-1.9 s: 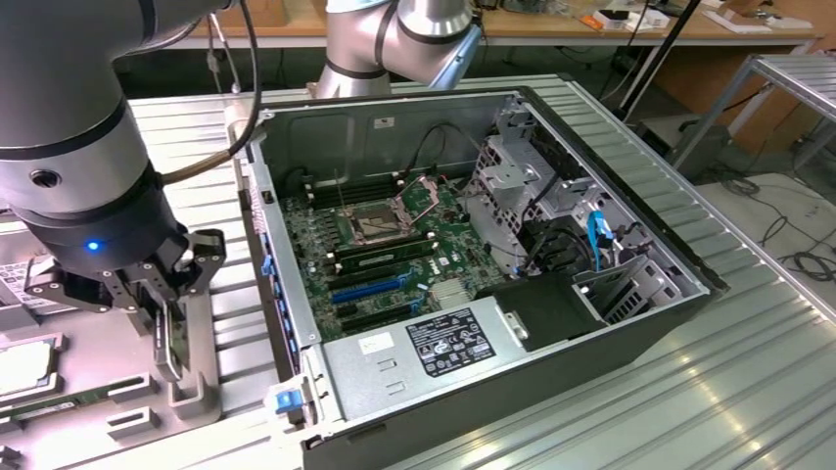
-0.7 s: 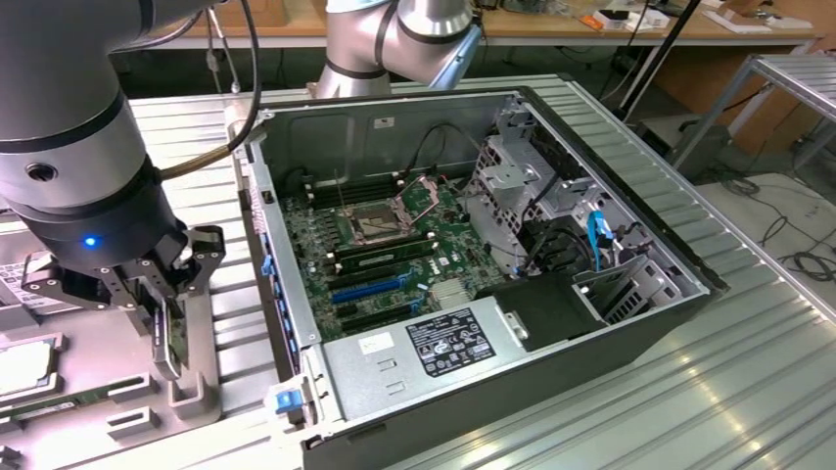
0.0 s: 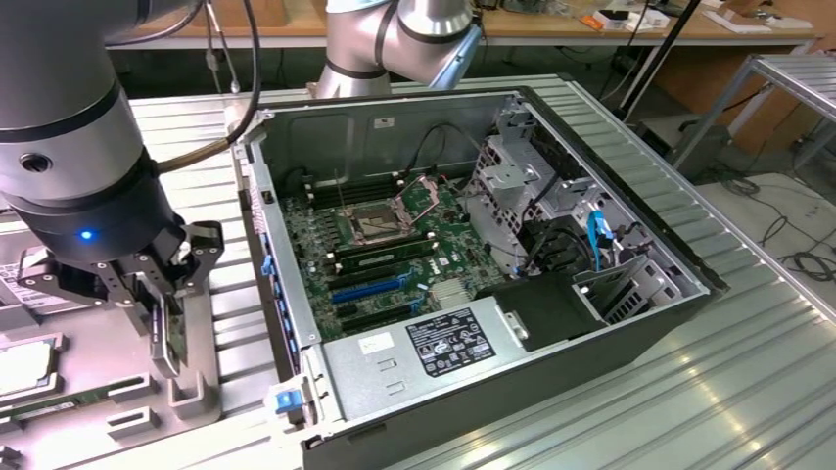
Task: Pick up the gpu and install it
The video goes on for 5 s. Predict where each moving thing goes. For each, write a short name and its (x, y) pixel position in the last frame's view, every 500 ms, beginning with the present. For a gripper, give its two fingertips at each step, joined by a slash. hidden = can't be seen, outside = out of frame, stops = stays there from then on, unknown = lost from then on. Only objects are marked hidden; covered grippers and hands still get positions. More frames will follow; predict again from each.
graphics card: (167, 328) (166, 326) (165, 324) (164, 321) (162, 317) (160, 313) (159, 310) (157, 308) stops
gripper: (174, 307)/(153, 312) (173, 305)/(152, 309) (172, 303)/(151, 307) (171, 300)/(149, 304) (169, 296)/(147, 301) (167, 291)/(145, 296) (166, 289)/(143, 293) (164, 286)/(142, 290) stops

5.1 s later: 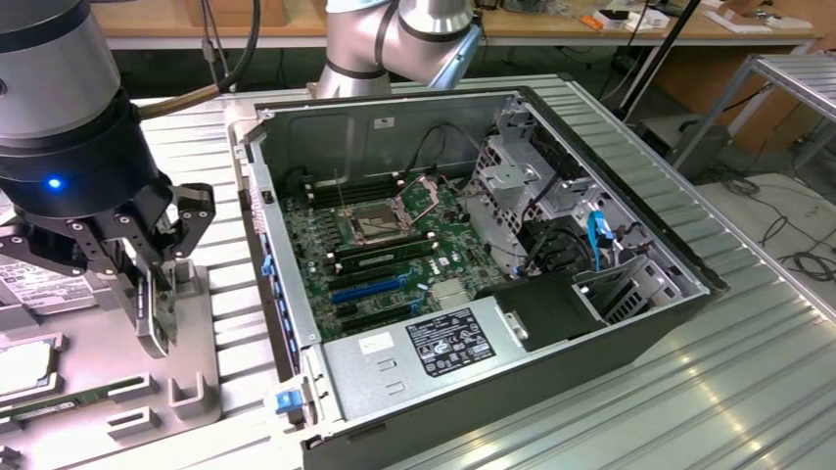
graphics card: (155, 303) (155, 302) (154, 302) (152, 298) (151, 294) (149, 291) (147, 286) (145, 282) (143, 278) (141, 274) (138, 269)
gripper: (163, 282)/(139, 286) (162, 281)/(139, 286) (162, 280)/(138, 284) (160, 276)/(137, 281) (158, 273)/(135, 277) (157, 269)/(133, 273) (155, 264)/(130, 269) (153, 261)/(128, 265) (151, 257)/(126, 261) (149, 251)/(123, 256) (147, 247)/(121, 252)

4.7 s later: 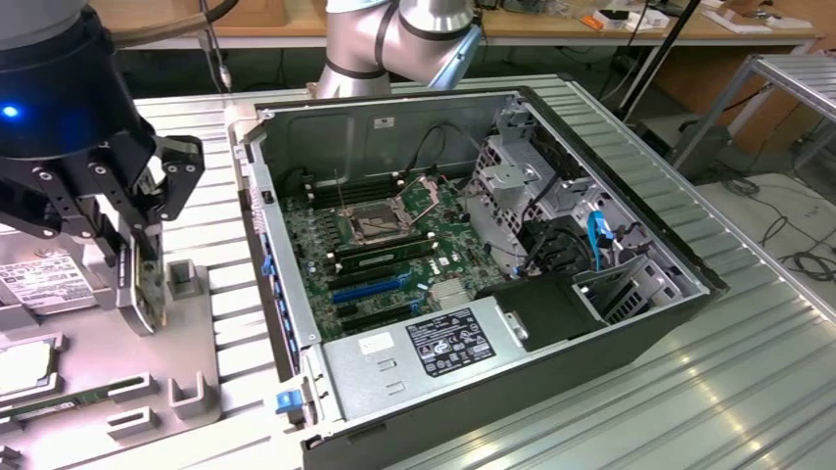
graphics card: (140, 272) (137, 268) (135, 264) (132, 259) (129, 254) (127, 249) (125, 245) (124, 242) (122, 238) stops
gripper: (148, 250)/(122, 254) (146, 246)/(120, 250) (144, 240)/(117, 244) (142, 236)/(115, 240) (139, 230)/(112, 234) (135, 221)/(107, 225) (132, 216)/(104, 220) (130, 210)/(101, 214) stops

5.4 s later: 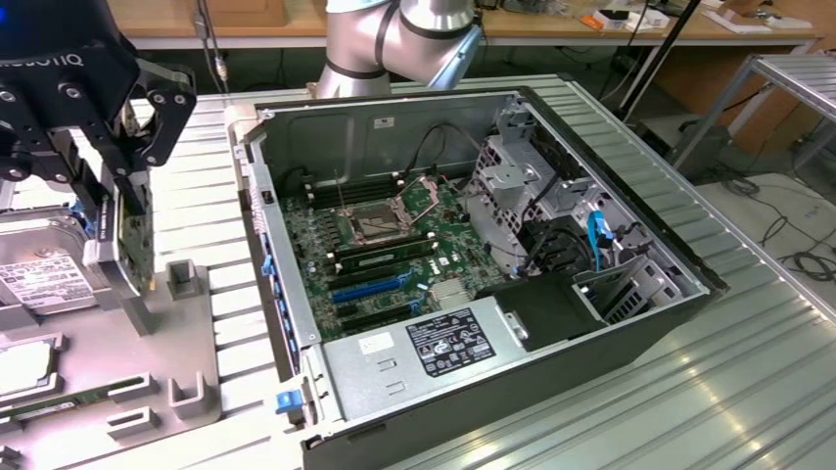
graphics card: (127, 232) (135, 230) (142, 228) (151, 226) (159, 225) (169, 222) (178, 220) (186, 218) (194, 216) (204, 214) (216, 211)
gripper: (134, 204)/(105, 208) (145, 203)/(117, 207) (151, 202)/(123, 206) (160, 201)/(132, 204) (167, 200)/(139, 203) (174, 199)/(147, 202) (188, 197)/(161, 200) (196, 195)/(169, 199) (204, 194)/(178, 198) (213, 193)/(188, 196) (226, 191)/(201, 194)

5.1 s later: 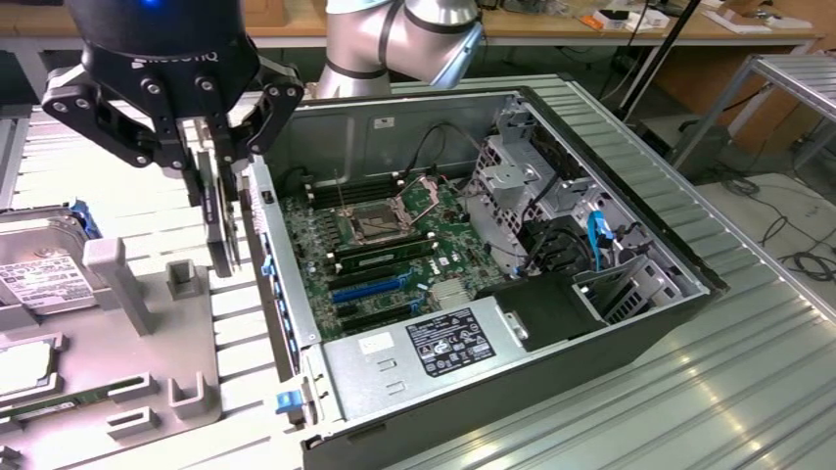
graphics card: (218, 210) (221, 209) (224, 209) (230, 208) (238, 206) (248, 203) (259, 201) (270, 200) (280, 198) (293, 196) (300, 195)
gripper: (228, 191)/(203, 194) (232, 190)/(207, 193) (232, 190)/(208, 193) (237, 189)/(212, 193) (249, 188)/(225, 191) (258, 186)/(234, 189) (268, 185)/(245, 188) (282, 183)/(259, 186) (292, 181)/(269, 184) (301, 180)/(278, 183) (309, 179)/(287, 182)

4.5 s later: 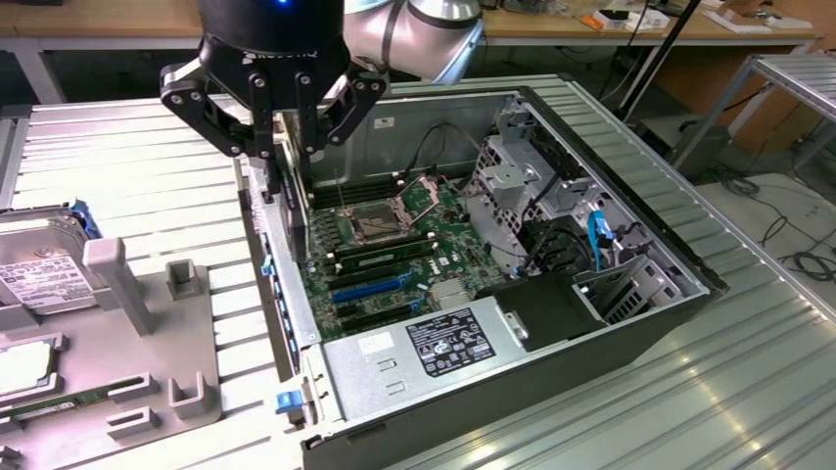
graphics card: (293, 196) (300, 195) (307, 194) (315, 192) (329, 190) (344, 188) (358, 186) (374, 184) (395, 181) (411, 178) (419, 177)
gripper: (301, 180)/(278, 183) (309, 179)/(287, 182) (316, 178)/(294, 181) (323, 177)/(302, 180) (333, 175)/(312, 178) (341, 174)/(320, 177) (361, 171)/(340, 174) (377, 169)/(357, 172) (399, 166)/(380, 168) (418, 163)/(400, 165) (431, 161)/(413, 163)

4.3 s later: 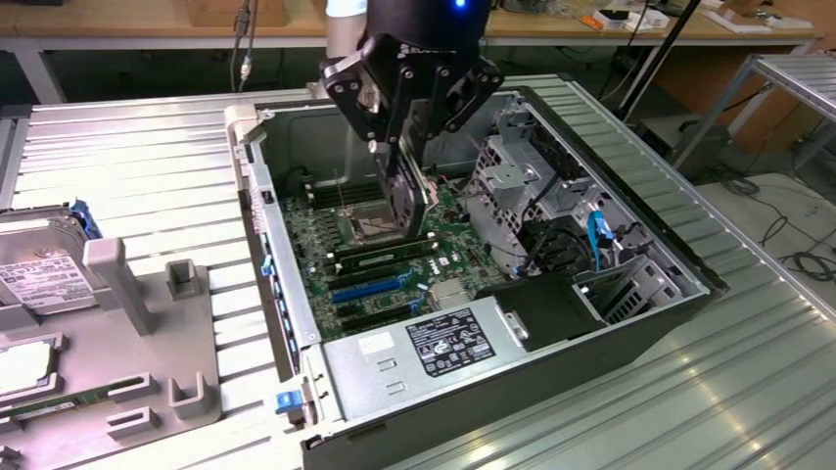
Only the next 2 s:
graphics card: (408, 179) (416, 178) (424, 176) (433, 175) (441, 174)
gripper: (411, 164)/(392, 166) (428, 161)/(410, 164) (431, 161)/(413, 163) (435, 160)/(418, 163) (444, 159)/(427, 161)

